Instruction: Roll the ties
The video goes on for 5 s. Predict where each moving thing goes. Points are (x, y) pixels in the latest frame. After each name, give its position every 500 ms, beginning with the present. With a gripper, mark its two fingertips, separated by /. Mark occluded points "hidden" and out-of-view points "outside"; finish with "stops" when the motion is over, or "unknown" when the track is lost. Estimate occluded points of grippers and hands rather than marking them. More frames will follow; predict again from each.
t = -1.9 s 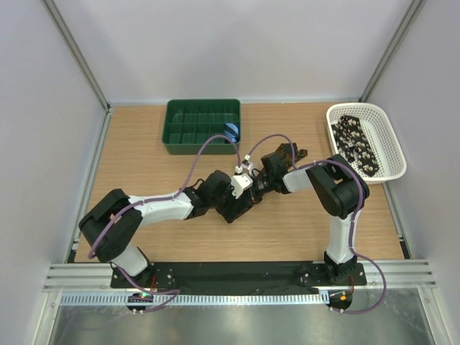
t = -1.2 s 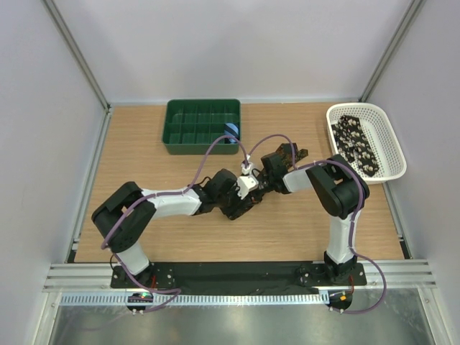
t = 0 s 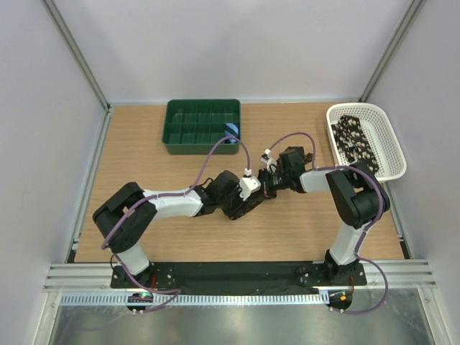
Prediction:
brown patterned tie: (275, 177) (277, 178) (277, 178) (278, 179) (279, 180) (278, 179) (272, 172) (267, 164) stops
robot's left gripper: (238, 206)/(242, 213) (238, 206)/(243, 213) (239, 207)/(244, 215) (238, 206)/(247, 221) (240, 209)/(245, 217) (242, 209)/(246, 216) (241, 206)/(245, 213) (240, 199)/(245, 205) stops
robot's right gripper: (246, 200)/(246, 200) (238, 204)/(238, 204) (239, 208)/(239, 209) (239, 210)/(239, 210) (239, 209)/(240, 209) (253, 196)/(256, 197) (268, 193)/(271, 195) (262, 175)/(266, 177) (269, 192)/(276, 193) (247, 228)/(253, 221) (227, 232)/(230, 222)

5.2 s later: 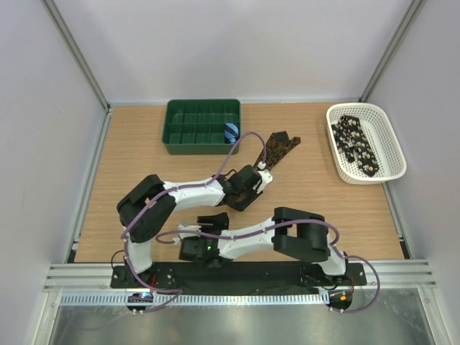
brown patterned tie: (267, 161) (267, 162) (266, 163) (264, 165) (264, 165) (264, 165) (264, 166) (263, 167) (262, 168) (260, 171) (256, 174)
robot's left gripper: (240, 199)/(245, 205) (241, 200)/(245, 205) (241, 200)/(246, 205) (240, 203)/(244, 208) (240, 203)/(245, 208) (238, 202)/(247, 211) (235, 201)/(247, 213) (233, 195)/(246, 208) (233, 171)/(248, 184) (203, 149)/(225, 155) (183, 167)/(207, 168)
robot's right gripper: (223, 226)/(225, 212) (232, 215)/(232, 201) (236, 212)/(236, 202) (237, 210)/(237, 200) (237, 207)/(237, 202) (238, 208)/(238, 203) (238, 208)/(238, 203) (237, 209)/(238, 203) (236, 210)/(237, 204) (231, 215)/(233, 209) (230, 218)/(233, 212)

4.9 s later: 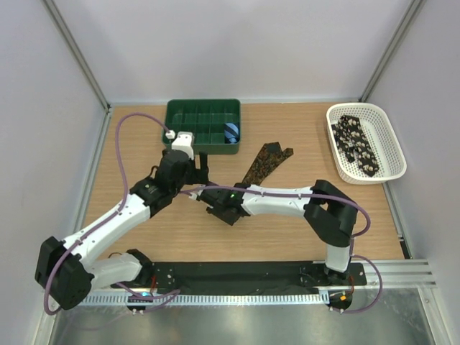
brown patterned tie: (257, 173) (246, 185) (246, 185) (245, 184) (245, 184) (246, 182) (248, 181) (250, 179) (251, 178) (253, 176) (256, 175)
robot's left gripper: (184, 166)/(208, 168) (173, 171)/(197, 167) (167, 181)/(190, 178) (191, 196)/(211, 202) (212, 198)/(228, 213) (222, 190)/(236, 206) (226, 193)/(238, 208) (231, 194)/(239, 205) (233, 195)/(239, 205) stops
robot's right gripper: (230, 218)/(233, 212) (223, 228)/(225, 223) (223, 226)/(226, 222) (222, 209)/(225, 207) (223, 207)/(226, 206) (224, 206)/(227, 205) (227, 203)/(229, 203) (228, 202)/(230, 203) (229, 201)/(231, 202) (230, 198)/(235, 199) (234, 191)/(238, 192)

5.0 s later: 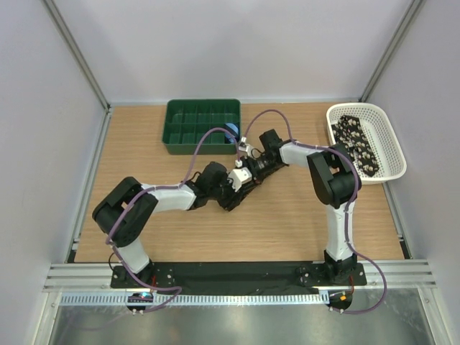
robot's right gripper: (234, 191)/(238, 192) (236, 194)/(236, 194) (235, 195)/(235, 196) (235, 196)/(236, 196) (236, 195)/(237, 195) (241, 187)/(243, 188) (260, 174)/(263, 174) (246, 209)/(251, 205) (222, 223)/(226, 213) (227, 216)/(229, 203) (227, 211)/(227, 198)

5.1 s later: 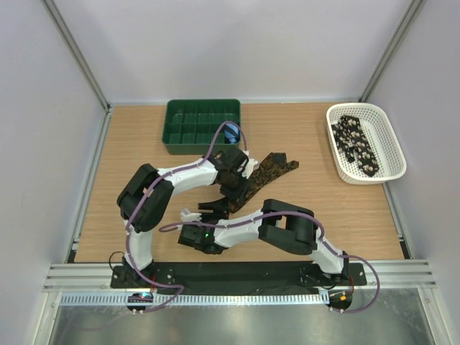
brown patterned tie: (260, 178) (259, 180) (257, 180) (257, 180) (257, 180) (257, 181) (257, 184) (256, 188) (253, 191) stops
robot's left gripper: (236, 201)/(242, 206) (234, 204)/(240, 208) (233, 206)/(239, 210) (233, 206)/(239, 210) (229, 205)/(239, 211) (227, 197)/(239, 203) (219, 168)/(233, 175) (172, 167)/(198, 165) (172, 177)/(195, 176) (194, 185)/(215, 193) (222, 196)/(236, 215)
robot's right gripper: (227, 210)/(227, 197) (230, 209)/(229, 197) (231, 207)/(231, 199) (231, 207)/(231, 199) (231, 209)/(232, 201) (230, 210)/(231, 203) (229, 215)/(231, 207) (229, 217)/(234, 209) (225, 216)/(230, 210) stops

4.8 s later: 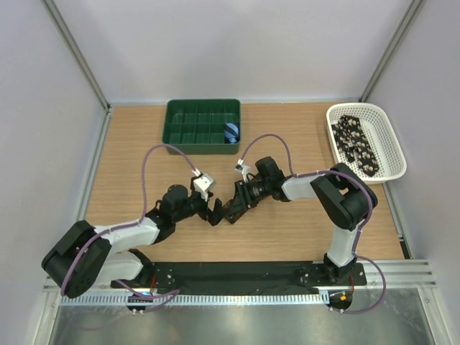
brown patterned tie: (253, 192) (253, 193) (255, 193) (257, 194) (260, 195) (263, 196) (263, 197) (264, 198) (265, 196) (263, 195) (261, 193)
robot's left gripper: (213, 194)/(229, 210) (228, 197)/(240, 217) (229, 199)/(241, 220) (234, 205)/(241, 218) (237, 206)/(242, 217) (238, 207)/(242, 217) (240, 207)/(244, 216) (239, 210)/(244, 220) (240, 210)/(245, 218) (239, 210)/(245, 217) (236, 207)/(243, 214)
robot's right gripper: (228, 214)/(231, 212) (228, 213)/(231, 212) (229, 213)/(231, 212) (229, 212)/(232, 211) (231, 211)/(235, 210) (235, 209)/(241, 209) (239, 208)/(243, 208) (240, 212)/(244, 212) (250, 203)/(257, 204) (274, 194)/(282, 197) (284, 191)/(296, 196)

